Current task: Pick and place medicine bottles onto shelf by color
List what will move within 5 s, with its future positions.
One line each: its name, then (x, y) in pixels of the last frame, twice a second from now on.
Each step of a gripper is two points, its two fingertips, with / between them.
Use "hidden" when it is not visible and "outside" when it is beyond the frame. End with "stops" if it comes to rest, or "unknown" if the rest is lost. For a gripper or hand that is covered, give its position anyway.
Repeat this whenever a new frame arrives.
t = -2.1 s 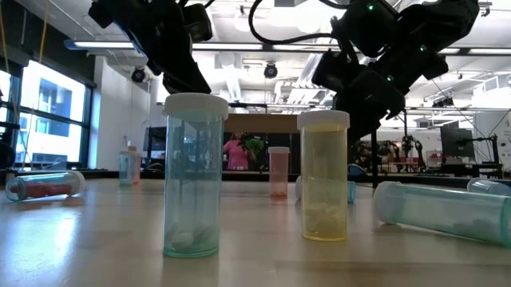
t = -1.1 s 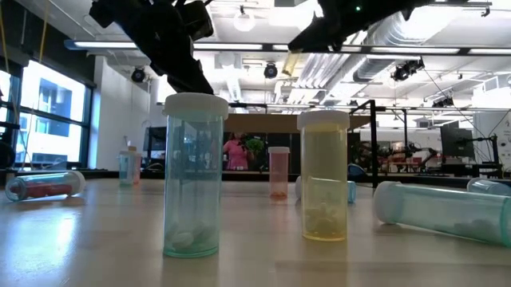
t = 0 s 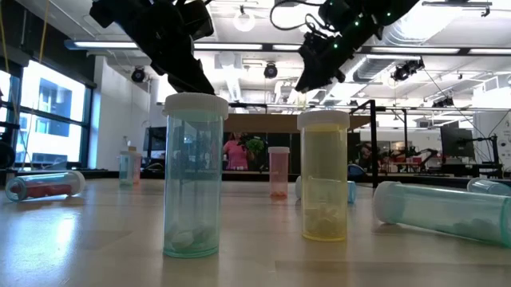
yellow pill bottle with white cap: (301, 100) (299, 104) (297, 108) (295, 111) stops
robot's right gripper: (296, 91)/(300, 93) (291, 104)/(295, 105) (290, 105)/(294, 106) (286, 101)/(293, 103) (285, 87)/(291, 89) (300, 78)/(301, 83) (300, 103)/(300, 106) (293, 106)/(295, 107) stops

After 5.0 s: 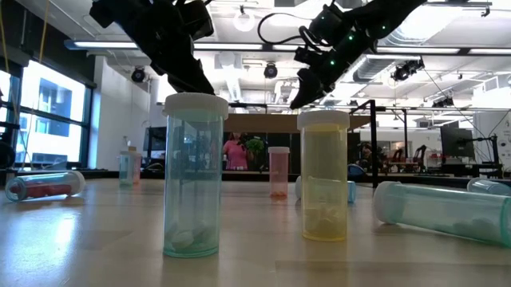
pink pill bottle with white cap: (279, 173) (279, 173) (279, 173) (279, 173) (279, 173) (279, 173) (279, 173) (279, 173) (279, 173) (279, 173) (289, 123)
robot's left gripper: (215, 100)/(211, 94) (215, 100)/(211, 94) (214, 100)/(211, 94) (210, 107)/(207, 96) (235, 132)/(233, 127) (257, 156)/(258, 154) (273, 152)/(276, 148) (282, 154)/(286, 150) (281, 155)/(284, 152) (281, 155)/(283, 153) (290, 109)/(292, 104)
robot's right gripper: (291, 108)/(296, 108) (293, 110)/(297, 110) (291, 82)/(295, 83) (314, 49)/(317, 52) (316, 40)/(318, 44) stops

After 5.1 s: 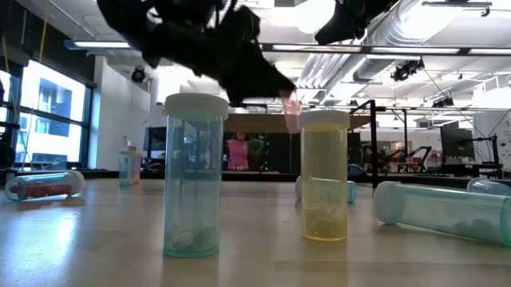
pink pill bottle with white cap: (291, 110) (271, 43) (263, 70) (255, 97) (252, 110) stops
robot's left gripper: (290, 91)/(292, 86) (267, 31)/(271, 29) (254, 64)/(258, 62) (254, 96)/(258, 94) (251, 102)/(256, 100) (251, 102)/(255, 100) (250, 102)/(255, 100) (251, 100)/(257, 97) (251, 83)/(257, 80) (245, 67)/(250, 63) (249, 73)/(252, 68)
robot's right gripper: (315, 40)/(318, 44) (315, 40)/(318, 44) (315, 40)/(318, 44) (315, 40)/(318, 45) (315, 40)/(318, 45) (315, 40)/(318, 45) (315, 40)/(318, 45) (315, 40)/(318, 45) (315, 40)/(319, 45) (326, 51)/(329, 58) (356, 62)/(360, 69)

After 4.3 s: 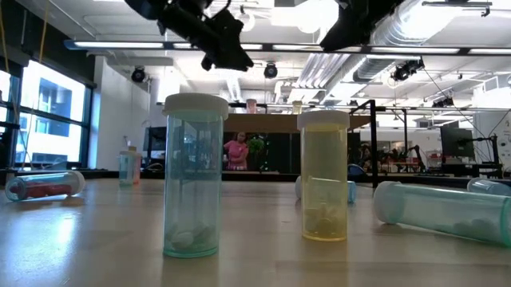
robot's left gripper: (247, 68)/(252, 64) (244, 74)/(248, 70) (252, 78)/(255, 72) (250, 86)/(251, 79) stops
robot's right gripper: (321, 48)/(324, 53) (340, 55)/(343, 63) (371, 59)/(374, 67) (407, 75)/(406, 80) (474, 54)/(468, 66) outside outside outside outside outside outside

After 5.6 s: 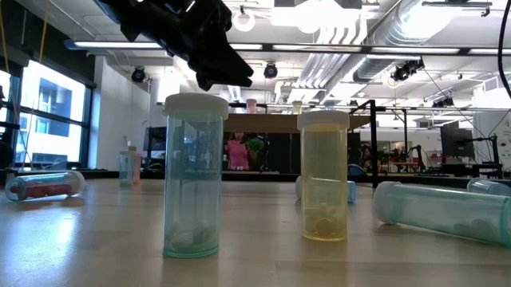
pink pill bottle with white cap: hidden hidden hidden hidden hidden hidden hidden (317, 83) (298, 69) (279, 55) (264, 49)
robot's left gripper: (251, 83)/(252, 74) (251, 83)/(252, 74) (251, 84)/(253, 74) (251, 84)/(253, 74) (251, 84)/(253, 74) (250, 84)/(252, 75) (251, 85)/(251, 76) (253, 78)/(250, 67) (257, 72)/(255, 61) (259, 68)/(259, 57) (261, 64)/(261, 52)
robot's right gripper: outside outside outside outside outside outside/(498, 97) (367, 89)/(369, 99) (305, 64)/(307, 74) (279, 50)/(281, 59) (273, 32)/(275, 42) (262, 35)/(264, 45)

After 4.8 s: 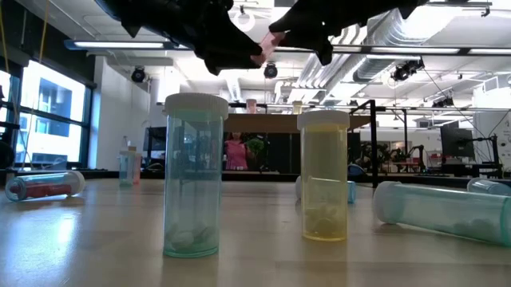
pink pill bottle with white cap: (267, 47) (258, 53) (253, 57) (253, 58) (251, 60) (241, 74) (227, 69) (223, 64) (221, 61) (220, 58) (220, 57)
robot's left gripper: (261, 64)/(261, 53) (260, 66)/(260, 55) (259, 65)/(259, 59) (259, 65)/(259, 60) (258, 69)/(258, 65) (247, 89)/(247, 86) (234, 76)/(234, 72) (228, 64)/(228, 59) stops
robot's right gripper: (269, 33)/(271, 43) (252, 40)/(255, 49) (254, 43)/(257, 52) (254, 43)/(257, 52) (252, 39)/(256, 53) (251, 44)/(256, 57) (247, 25)/(249, 39) outside/(246, 11) (229, 22)/(230, 35) (223, 23)/(221, 37) (218, 31)/(217, 44)

